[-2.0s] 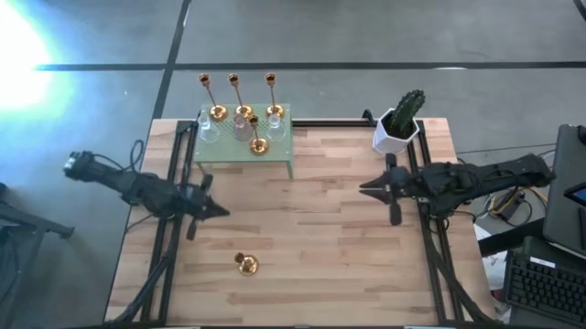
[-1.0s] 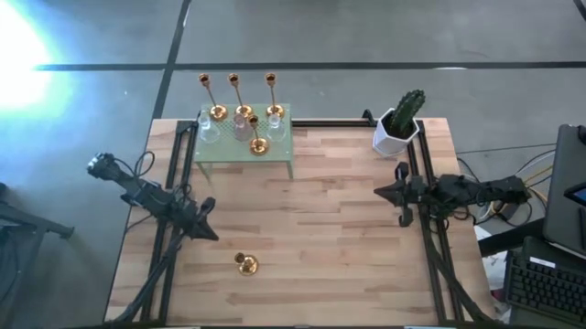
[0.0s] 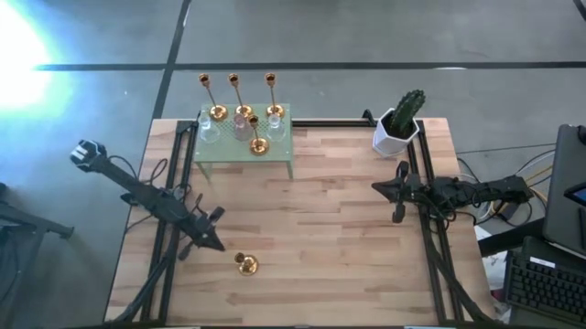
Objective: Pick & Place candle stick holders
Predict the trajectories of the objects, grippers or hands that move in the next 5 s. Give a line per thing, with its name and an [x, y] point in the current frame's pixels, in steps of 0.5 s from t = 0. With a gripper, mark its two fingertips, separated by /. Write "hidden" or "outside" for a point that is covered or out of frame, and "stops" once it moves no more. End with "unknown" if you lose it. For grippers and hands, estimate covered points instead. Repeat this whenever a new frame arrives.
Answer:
short gold candlestick holder: [246, 264] [246, 264] [246, 264] [246, 265] [245, 265] [242, 213] [237, 166] [225, 145] [223, 138] stops
robot's left gripper: [224, 253]/[224, 254] [234, 259]/[234, 260] [246, 257]/[242, 265] [249, 262]/[243, 271] [250, 269]/[249, 270] [259, 219]/[260, 220] [235, 158]/[236, 159] [224, 137]/[225, 137] [224, 131]/[225, 132] stops

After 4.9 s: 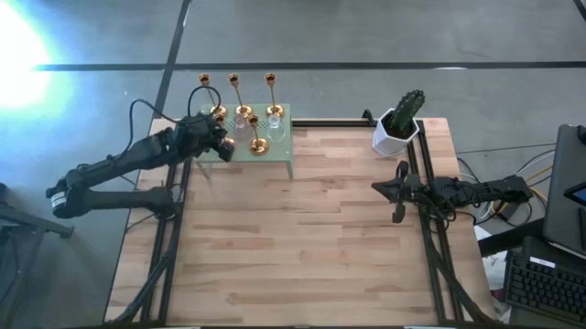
robot's left gripper: [226, 129]/[227, 129] [226, 130]/[227, 131] [224, 133]/[225, 134] [222, 132]/[225, 134] [213, 133]/[219, 138] [220, 157]/[223, 163] [236, 172]/[233, 179] [220, 204]/[214, 214] [218, 206]/[213, 216] [225, 204]/[222, 214] [225, 214]/[222, 224]

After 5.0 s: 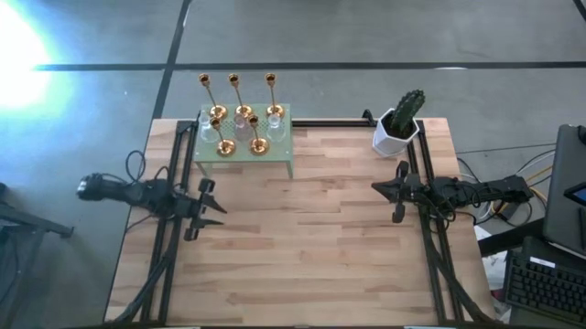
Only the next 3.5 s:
robot's left gripper: [225, 214]/[222, 224] [230, 202]/[227, 212] [230, 196]/[229, 206] stops

